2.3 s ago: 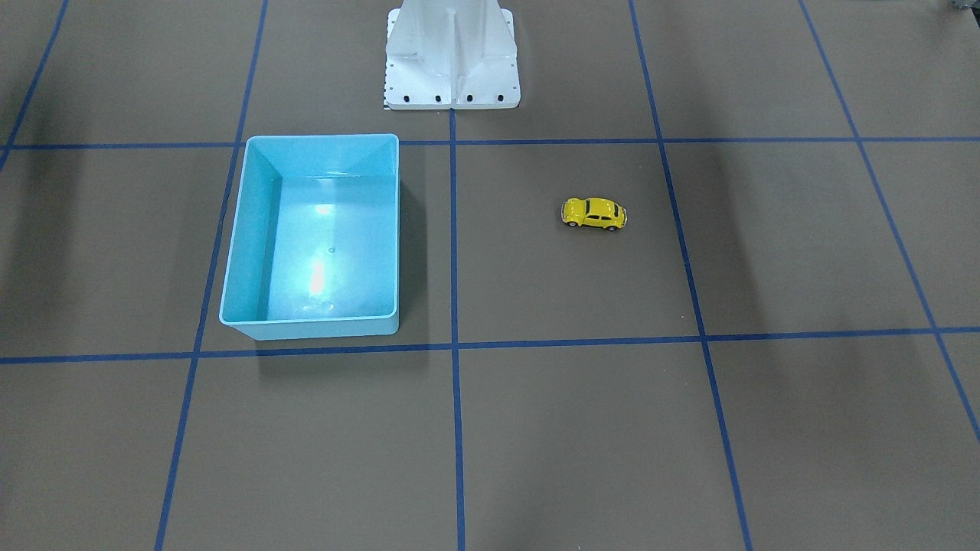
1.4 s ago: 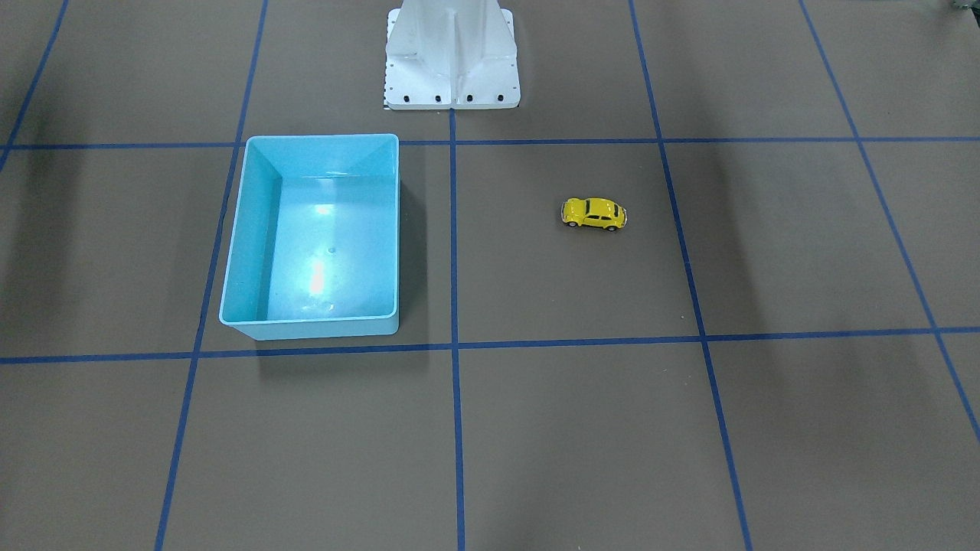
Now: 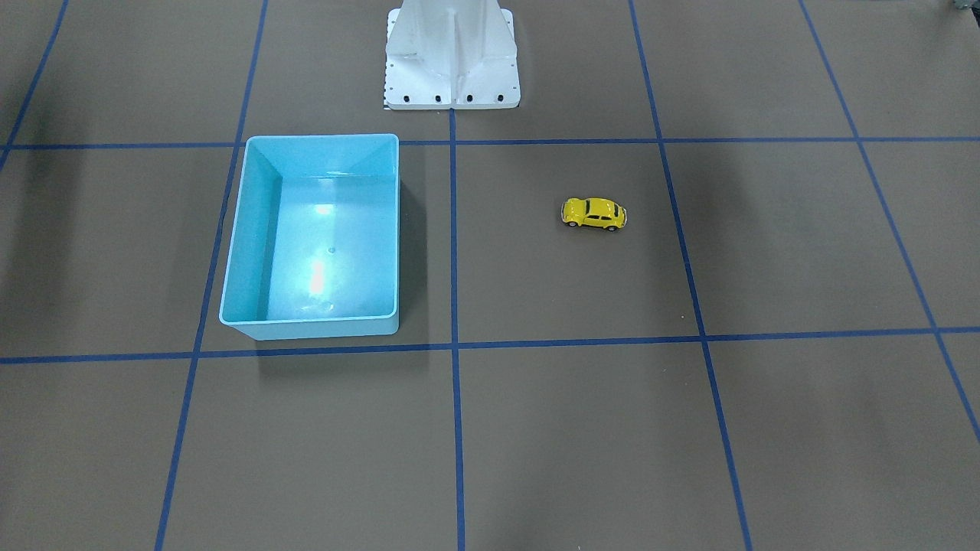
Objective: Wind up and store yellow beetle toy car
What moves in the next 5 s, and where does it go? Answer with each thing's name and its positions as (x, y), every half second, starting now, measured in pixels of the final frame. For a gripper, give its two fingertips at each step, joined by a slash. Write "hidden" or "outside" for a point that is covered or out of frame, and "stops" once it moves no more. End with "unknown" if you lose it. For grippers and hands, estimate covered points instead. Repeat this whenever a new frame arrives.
robot's left gripper: outside outside/(965, 226) (913, 257)/(852, 227) (807, 232)/(755, 191) (753, 229)/(712, 182) (696, 222)/(670, 172) (649, 215)/(639, 166) (611, 204)/(608, 157) (594, 205)/(593, 161) (589, 224)/(589, 181) (585, 237)/(585, 194)

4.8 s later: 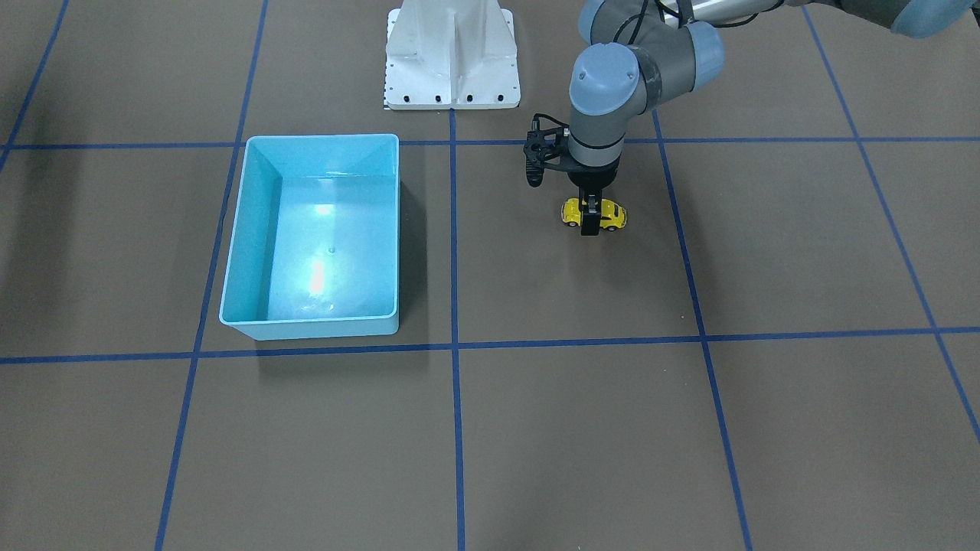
robot's left gripper: (587, 233)/(587, 190) (585, 238)/(585, 195) (581, 238)/(581, 197) (579, 236)/(580, 199) (582, 235)/(583, 198) (580, 232)/(582, 199) (578, 225)/(579, 201) (586, 218)/(587, 196) (597, 214)/(597, 191) stops

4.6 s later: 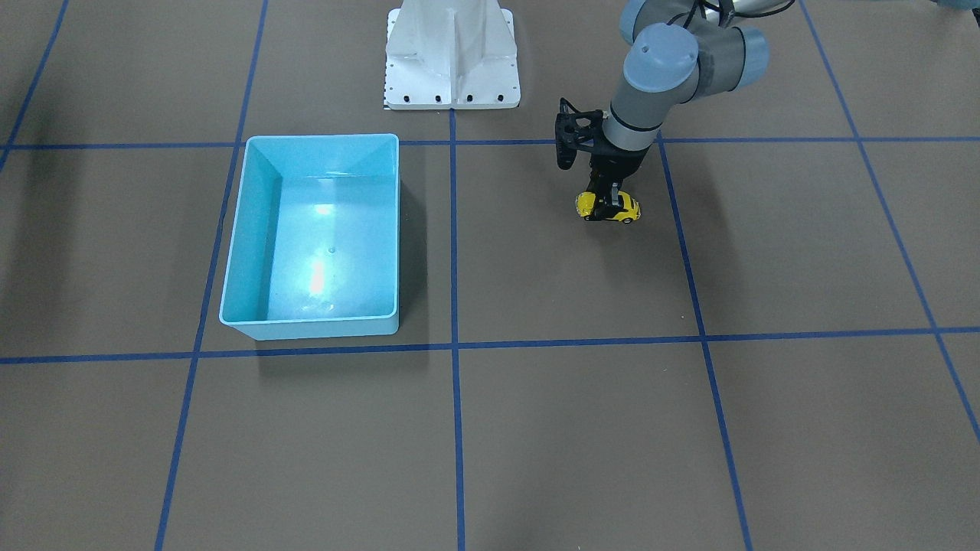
yellow beetle toy car: (608, 207) (607, 212) (607, 217) (613, 219) (626, 216) (645, 213) (652, 211) (648, 209) (644, 208) (566, 212) (523, 214)
robot's left gripper: (594, 218)/(592, 195) (597, 220)/(594, 197) (593, 228)/(591, 205) (598, 230)/(595, 206) (611, 226)/(609, 203) (634, 224)/(630, 200) (648, 222)/(644, 198) (658, 219)/(654, 196) (666, 227)/(659, 187) (673, 228)/(665, 185) (684, 231)/(673, 187)

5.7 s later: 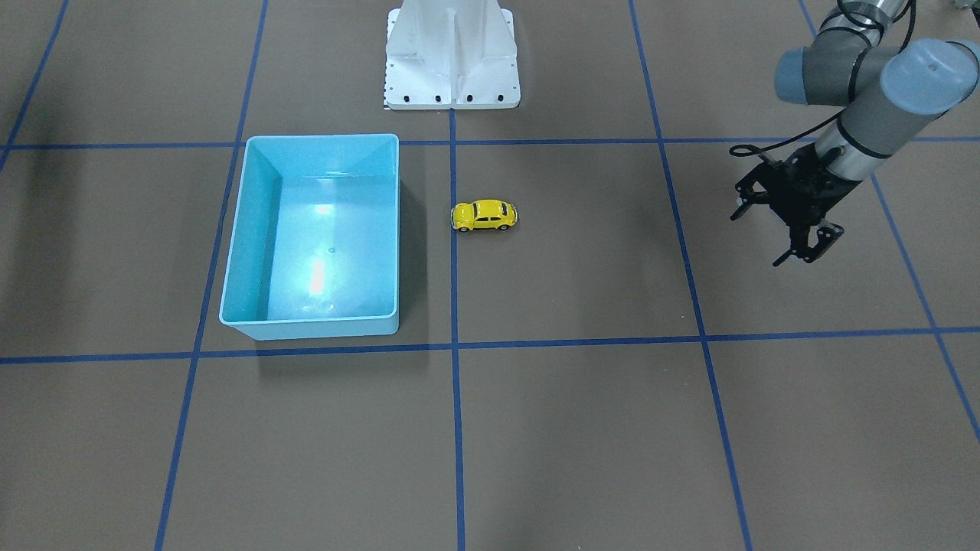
robot's left gripper: (776, 263)/(738, 221) (918, 263)/(858, 230) outside outside outside outside outside outside outside outside outside
robot's right gripper: outside outside (42, 233)/outside (224, 225)/(162, 273) (335, 197)/(292, 246) (361, 177)/(328, 229) (410, 156)/(386, 209) (469, 191)/(455, 240) (501, 186)/(491, 233) stops

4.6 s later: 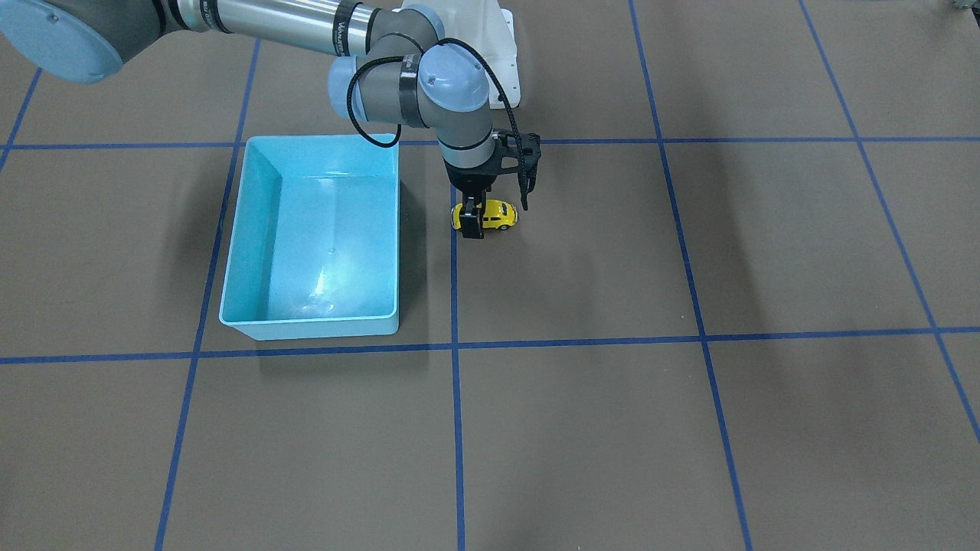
yellow beetle toy car: (484, 216) (484, 216) (486, 215) (470, 191) (450, 163) (397, 187) (341, 216) (327, 230) (327, 239) stops
robot's right gripper: (497, 195)/(490, 239) (499, 190)/(493, 233) (503, 202)/(500, 227) (507, 195)/(503, 217) (469, 149)/(463, 173) (378, 153)/(371, 178) (341, 198)/(333, 222) (336, 231)/(330, 254) (340, 196)/(327, 242) (272, 170)/(249, 223) (117, 201)/(67, 249)

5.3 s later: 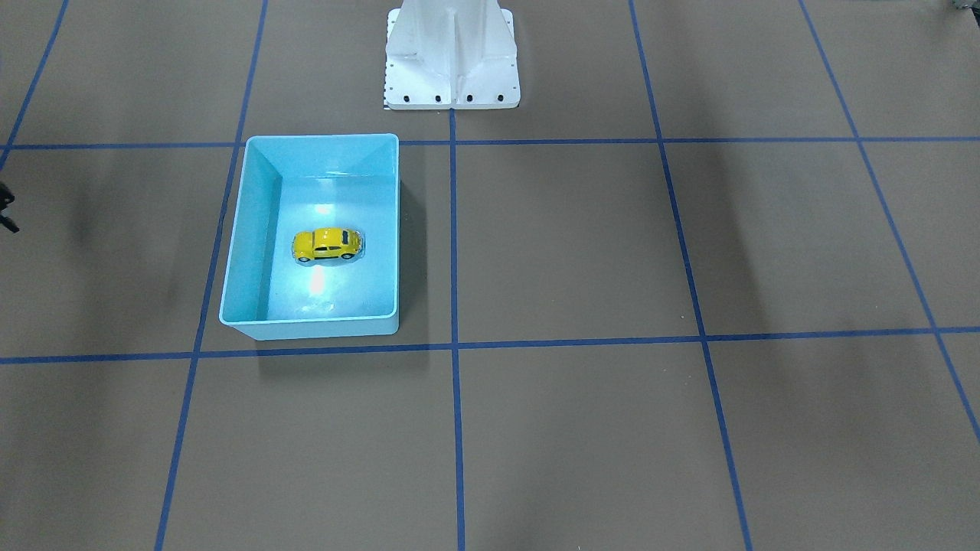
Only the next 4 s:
robot's right gripper: (13, 230)/outside outside outside outside outside outside outside outside outside

